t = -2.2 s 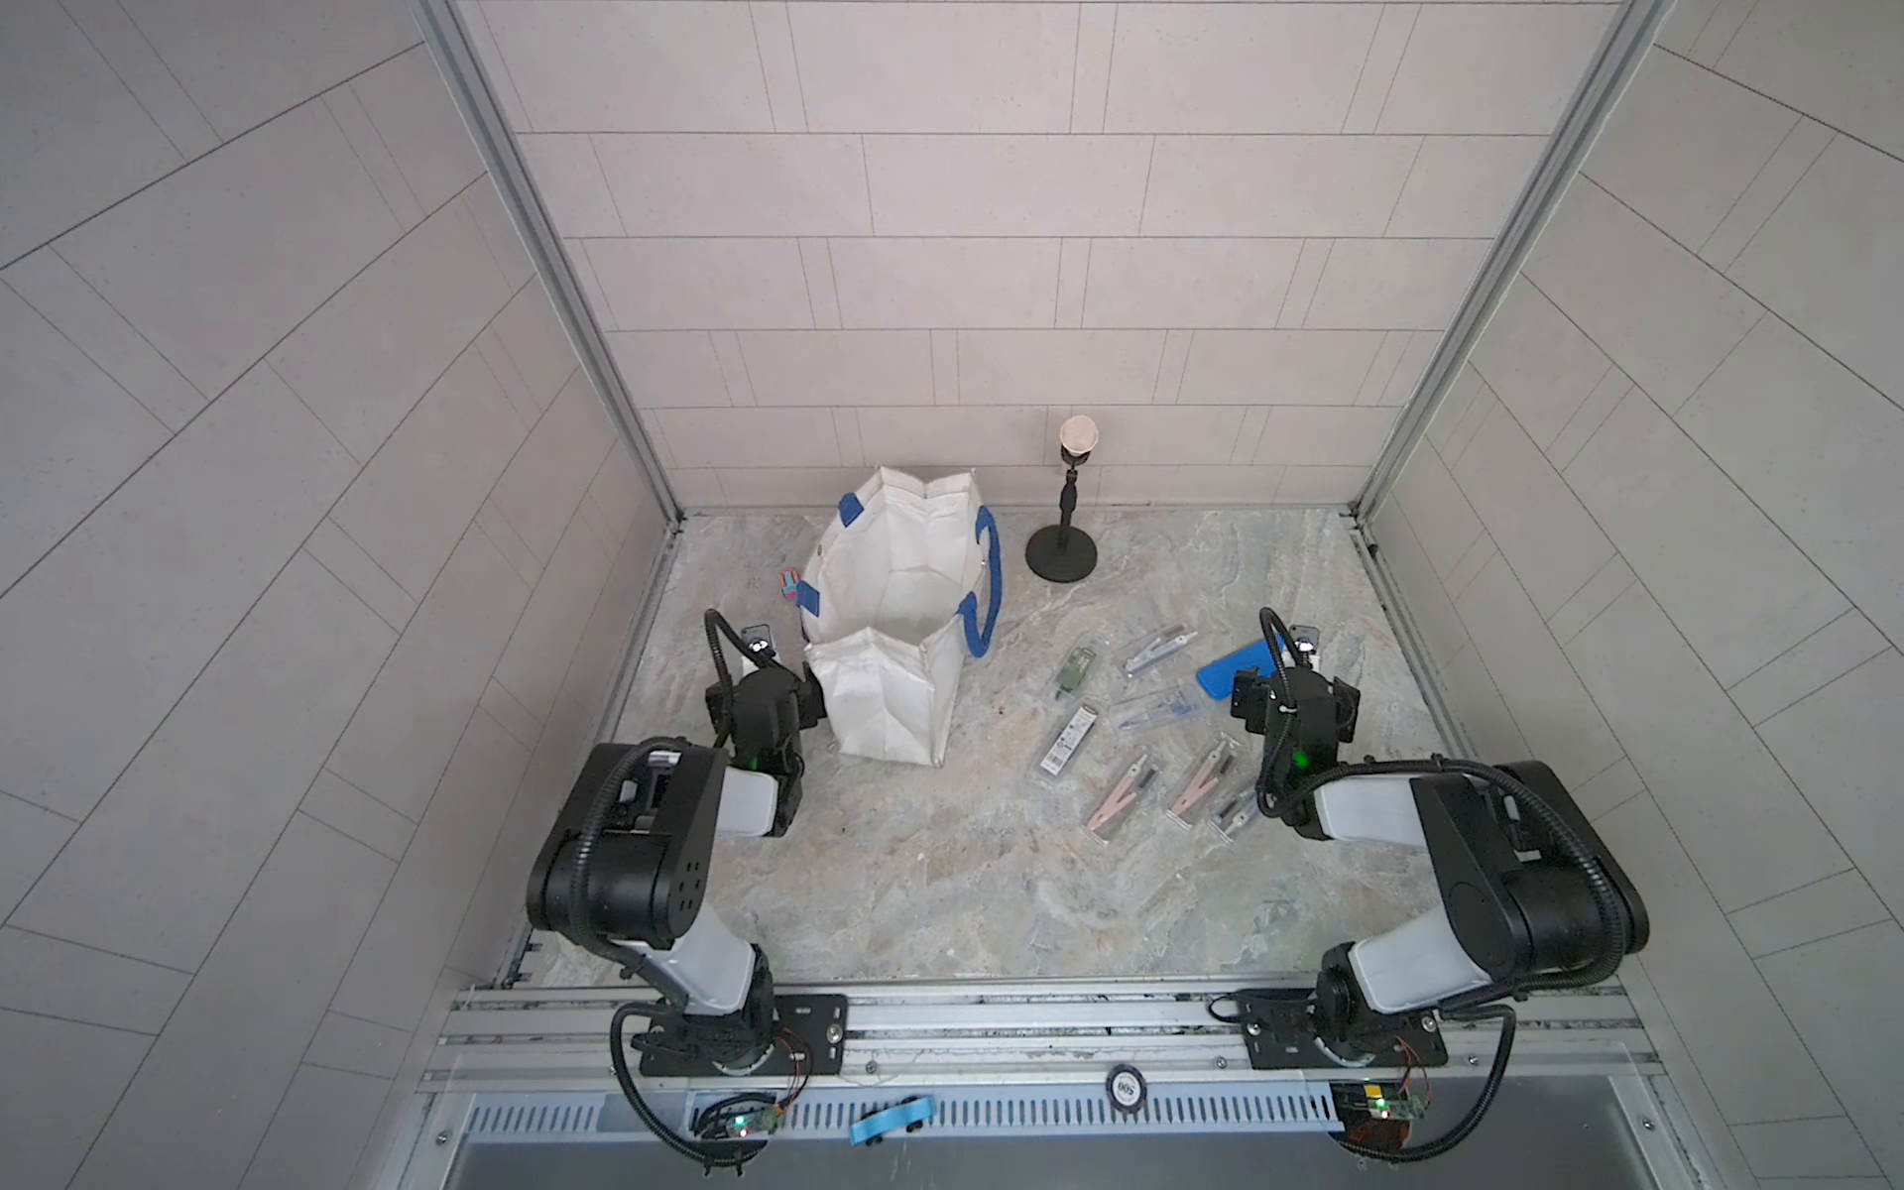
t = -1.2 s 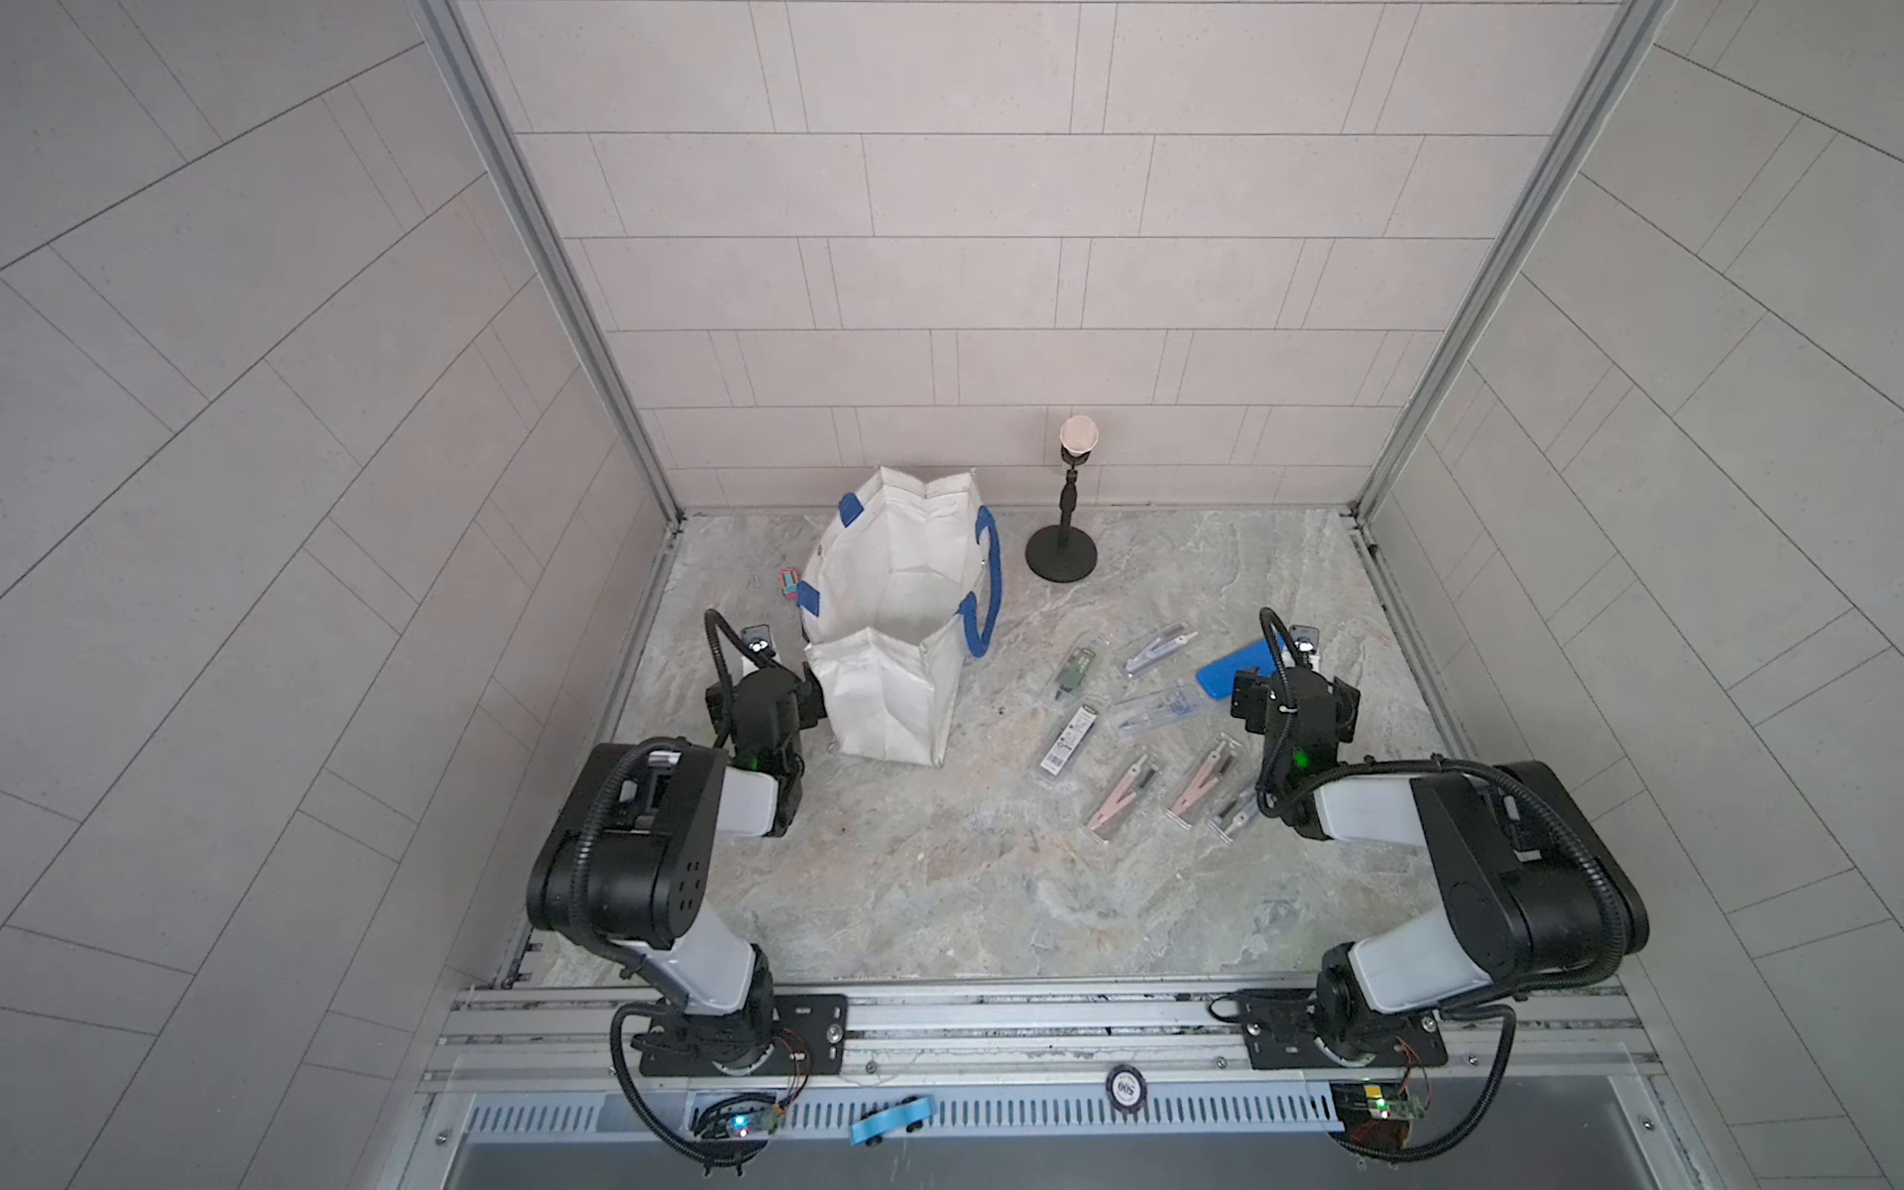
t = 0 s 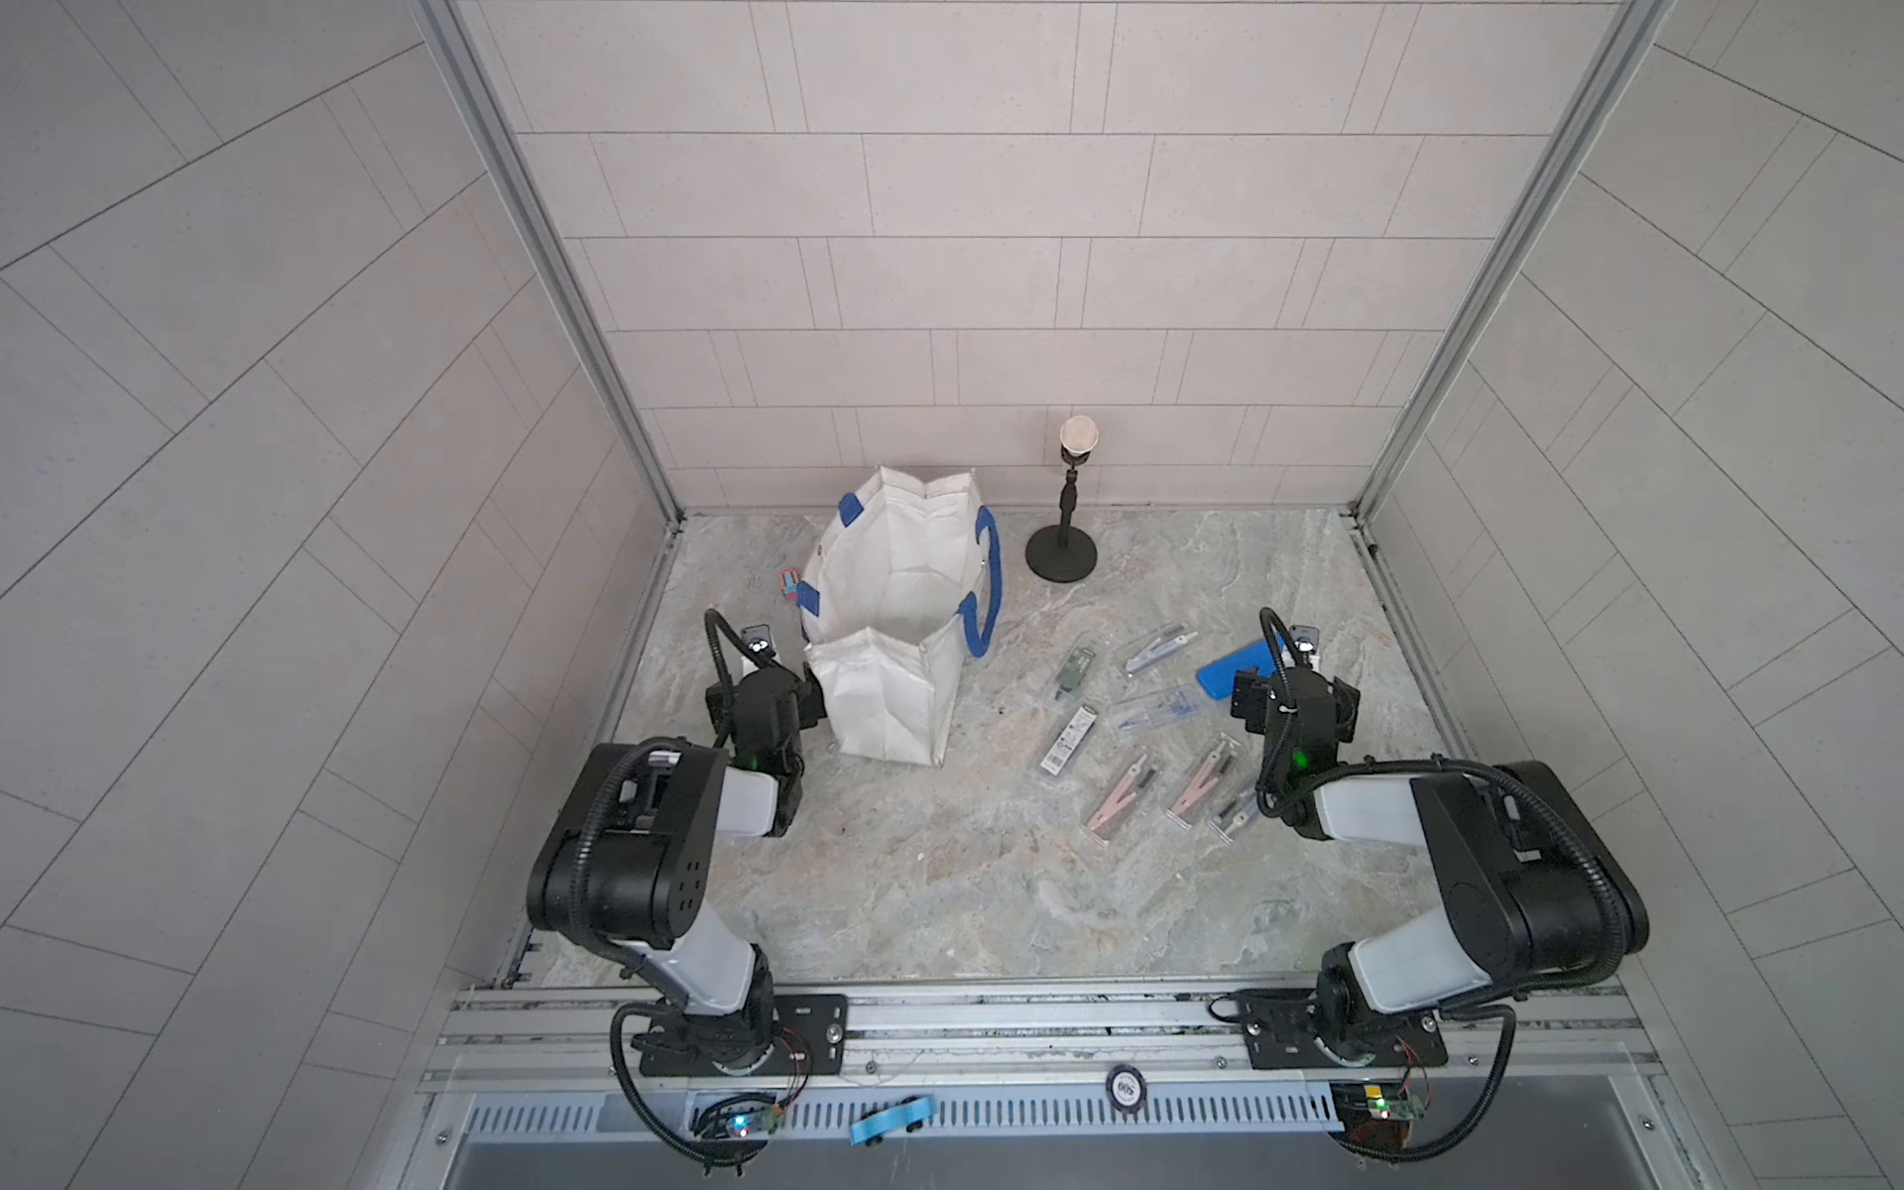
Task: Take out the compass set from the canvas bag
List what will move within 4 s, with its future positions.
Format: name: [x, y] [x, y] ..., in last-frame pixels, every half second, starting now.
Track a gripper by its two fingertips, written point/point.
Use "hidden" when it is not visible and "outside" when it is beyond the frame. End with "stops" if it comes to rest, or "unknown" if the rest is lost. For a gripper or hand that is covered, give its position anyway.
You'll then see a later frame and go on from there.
left gripper: [756, 666]/[782, 663] [756, 666]/[782, 663] [756, 666]/[782, 663] [756, 666]/[782, 663] [743, 684]/[770, 678] [747, 680]/[773, 674] [759, 663]/[785, 660] [755, 680]/[782, 676] [750, 705]/[776, 699]

